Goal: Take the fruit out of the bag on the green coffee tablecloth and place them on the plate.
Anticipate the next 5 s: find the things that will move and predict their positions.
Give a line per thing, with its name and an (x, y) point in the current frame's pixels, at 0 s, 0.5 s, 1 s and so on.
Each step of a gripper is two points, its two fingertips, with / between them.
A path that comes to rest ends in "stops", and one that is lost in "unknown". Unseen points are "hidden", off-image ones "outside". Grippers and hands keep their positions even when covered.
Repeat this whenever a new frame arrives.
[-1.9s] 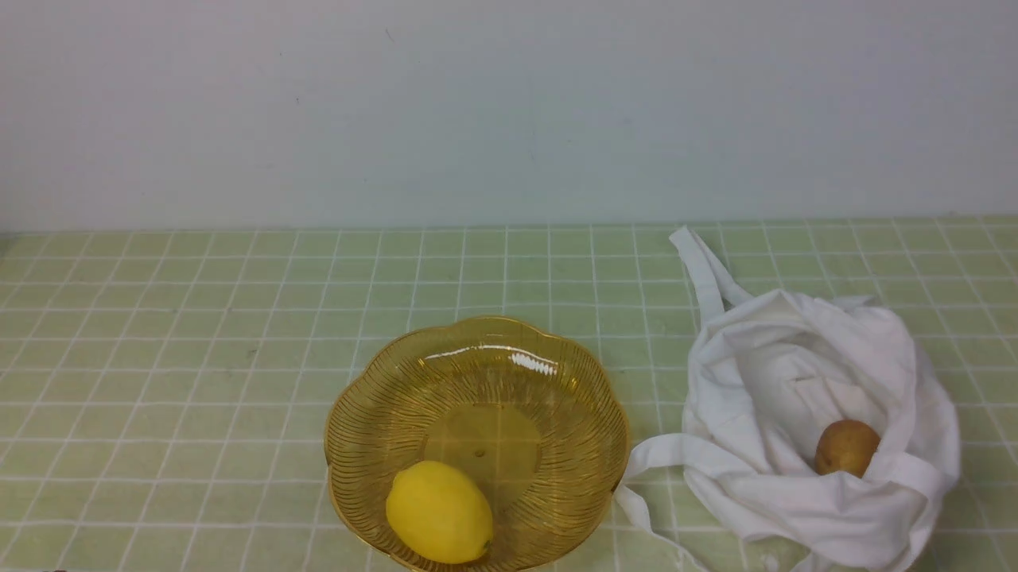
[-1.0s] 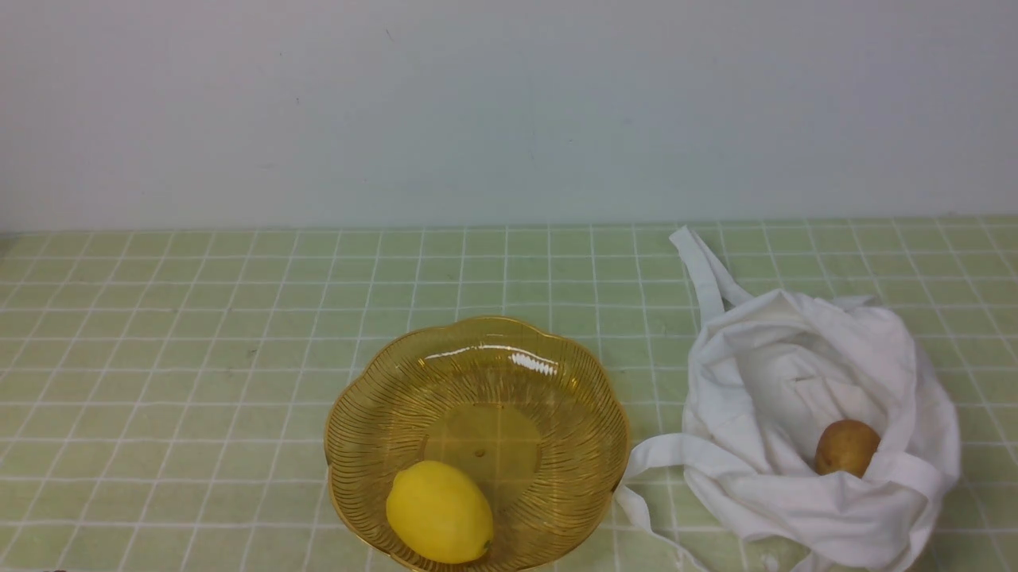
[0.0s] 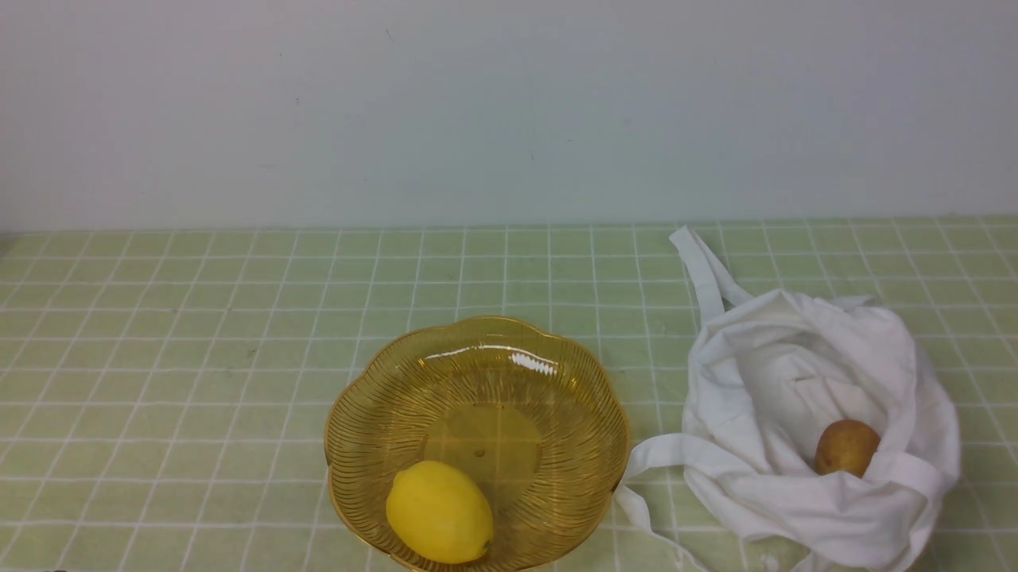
brown kiwi: (848, 451) (848, 451) (848, 451) (848, 451) (848, 451) (848, 451) (848, 451) (849, 451) (848, 444) (825, 407) (803, 371)
robot's right gripper: outside outside outside outside (1007, 401)/(1007, 401) (843, 373)/(844, 373) (801, 386)/(825, 373) (793, 422)/(862, 393) (803, 471)/(873, 445) (808, 451)/(864, 431) (802, 346)/(863, 327)

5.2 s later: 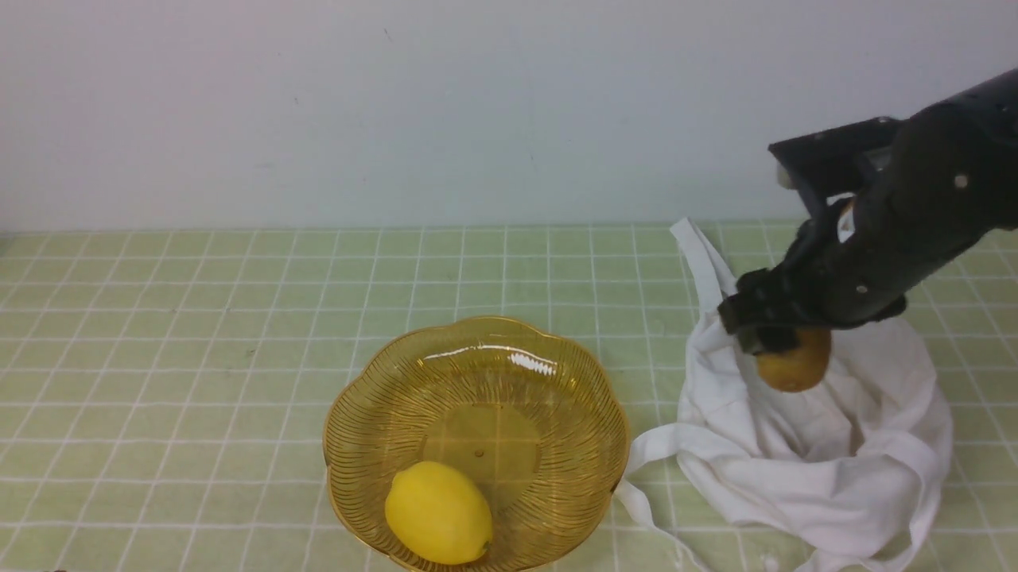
brown kiwi: (794, 356) (548, 407) (493, 416) (428, 398) (418, 392) stops
robot's right gripper: (733, 339)/(790, 320) (491, 411)/(539, 383) (474, 426)/(543, 383) (575, 304)/(610, 273) (822, 202)/(822, 201) (927, 428)/(927, 428) (914, 428)/(914, 428) (906, 448)/(907, 448) (1004, 515)/(1005, 515) outside outside

